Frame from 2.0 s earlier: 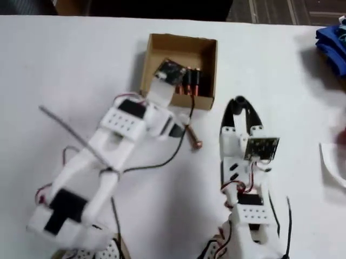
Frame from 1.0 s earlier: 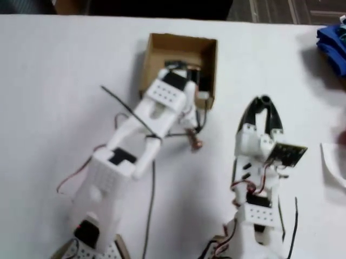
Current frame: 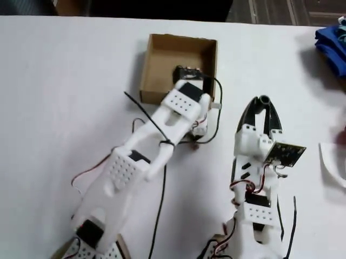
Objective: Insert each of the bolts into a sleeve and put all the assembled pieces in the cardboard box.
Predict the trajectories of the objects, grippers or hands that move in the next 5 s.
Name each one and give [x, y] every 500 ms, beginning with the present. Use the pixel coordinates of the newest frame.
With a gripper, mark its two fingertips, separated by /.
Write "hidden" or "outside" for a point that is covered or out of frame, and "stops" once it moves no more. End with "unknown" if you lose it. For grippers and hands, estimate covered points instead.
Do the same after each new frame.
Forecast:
copper bolt: [192, 135] [158, 124] [145, 123] [140, 139] [139, 143] stops
black sleeve: [262, 104] [262, 104] [262, 104] [262, 104] [259, 104] [255, 103] stops
left gripper: [189, 139]/[195, 139] [154, 130]/[160, 127] [140, 128]/[142, 122] [135, 142]/[136, 136] [130, 131]/[132, 126] [124, 114]/[128, 110] [119, 144]/[124, 142] [124, 158]/[151, 145] [125, 165]/[161, 136] [123, 162]/[160, 131] [124, 158]/[156, 131]
right gripper: [256, 99]/[270, 101] [256, 99]/[270, 101] [256, 99]/[270, 101] [256, 99]/[270, 101] [253, 98]/[267, 101] [249, 98]/[263, 100] stops

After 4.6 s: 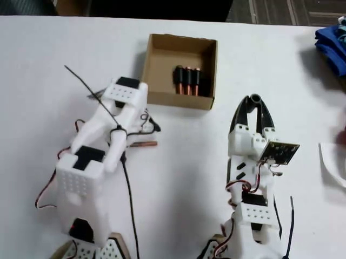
left gripper: [123, 161]/[159, 130] [124, 157]/[155, 132] [125, 153]/[150, 133] [124, 149]/[147, 140] [123, 146]/[143, 147] [127, 146]/[141, 151] [129, 147]/[144, 151] [129, 147]/[145, 149] [128, 146]/[145, 146] [127, 143]/[144, 143] [129, 142]/[139, 142]

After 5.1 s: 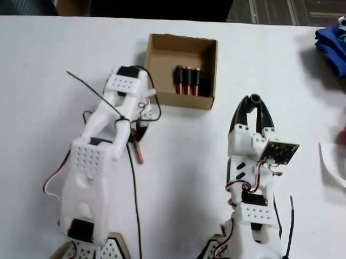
copper bolt: [136, 146] [151, 124] [166, 103] [181, 85] [196, 82] [211, 81] [213, 83] [214, 83] [214, 84] [215, 92] [221, 100]
black sleeve: [253, 103] [245, 104] [238, 106] [229, 107] [216, 107] [216, 107] [216, 107] [216, 107] [216, 108] [216, 109] [219, 111]
left gripper: [130, 142]/[138, 141] [146, 120]/[154, 121] [162, 98]/[170, 101] [177, 80]/[186, 85] [189, 76]/[203, 82] [204, 75]/[217, 80] [207, 76]/[220, 81] [207, 75]/[220, 81] [208, 77]/[220, 82] [209, 84]/[222, 90] [214, 89]/[226, 95]
right gripper: [247, 98]/[261, 100] [240, 99]/[253, 101] [232, 101]/[245, 102] [223, 103]/[235, 103] [210, 104]/[223, 102] [210, 104]/[223, 102] [210, 104]/[223, 102] [209, 105]/[223, 103] [209, 105]/[223, 104] [210, 106]/[224, 105] [213, 107]/[227, 105]

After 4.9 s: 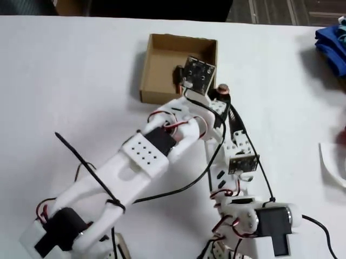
copper bolt: [222, 99] [220, 105] [218, 111] [211, 80] [196, 55] [189, 55] [186, 58] hidden hidden hidden [170, 79]
black sleeve: [219, 111] [218, 111] [217, 112] [210, 79] [195, 54] hidden hidden hidden hidden hidden hidden
left gripper: [216, 91]/[228, 97] [209, 81]/[218, 86] [203, 71]/[207, 76] [161, 100]/[162, 104] [151, 114]/[151, 117] stops
right gripper: [213, 107]/[228, 105] [212, 107]/[227, 105] [211, 106]/[226, 105] [203, 75]/[217, 73] [188, 53]/[202, 49] [182, 54]/[195, 51] [177, 61]/[189, 60] [169, 70]/[181, 68] [165, 76]/[177, 74] [164, 76]/[178, 74] [164, 77]/[180, 74]

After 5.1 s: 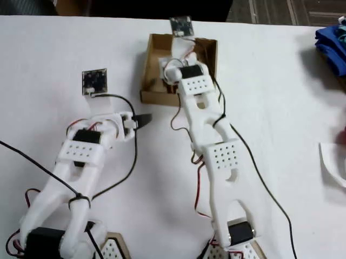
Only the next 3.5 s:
left gripper: [151, 115]/[151, 119] [144, 114]/[145, 117] [138, 112]/[138, 116] [126, 140]/[127, 143] [114, 168]/[116, 170] [103, 190]/[105, 191] stops
right gripper: [164, 77]/[180, 74] [206, 56]/[221, 54] [248, 36]/[262, 35] [240, 90]/[251, 90] [232, 145]/[241, 145] [225, 189]/[232, 189] stops

